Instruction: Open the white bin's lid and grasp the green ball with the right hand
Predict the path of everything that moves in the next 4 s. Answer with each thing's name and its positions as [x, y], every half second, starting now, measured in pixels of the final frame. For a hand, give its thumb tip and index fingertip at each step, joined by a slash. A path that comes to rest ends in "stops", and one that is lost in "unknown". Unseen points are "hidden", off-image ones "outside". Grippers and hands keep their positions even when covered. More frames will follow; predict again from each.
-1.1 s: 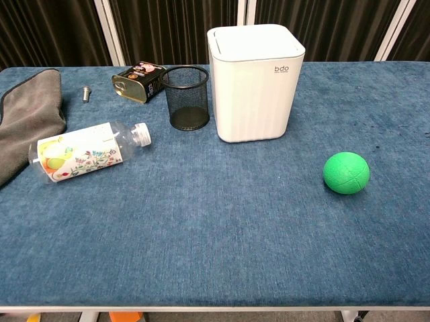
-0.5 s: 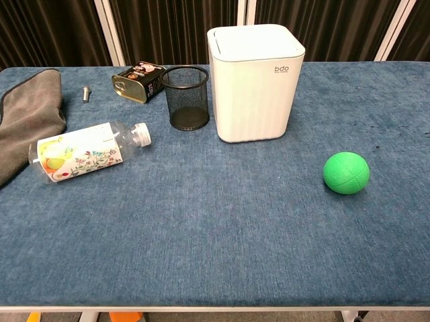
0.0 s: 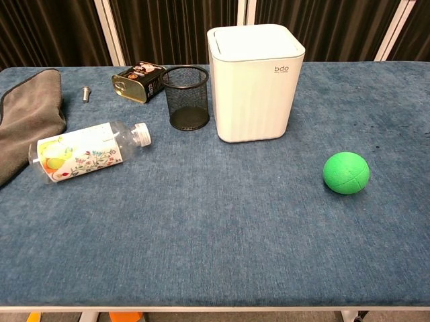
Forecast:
green ball: [346, 173] [346, 173] [346, 173] [346, 173] [346, 173] [346, 173] [343, 116] [339, 22] hidden
white bin lid: [255, 41] [255, 41] [255, 41] [254, 35] [247, 16] stops
five-fingered robot hand: outside [300, 83]/[286, 40] [289, 90]/[276, 48] [306, 102]/[285, 45] [383, 160]/[341, 74] [367, 198]/[328, 144] [343, 140]/[313, 107] [332, 45]/[307, 18] [287, 34]/[268, 0]

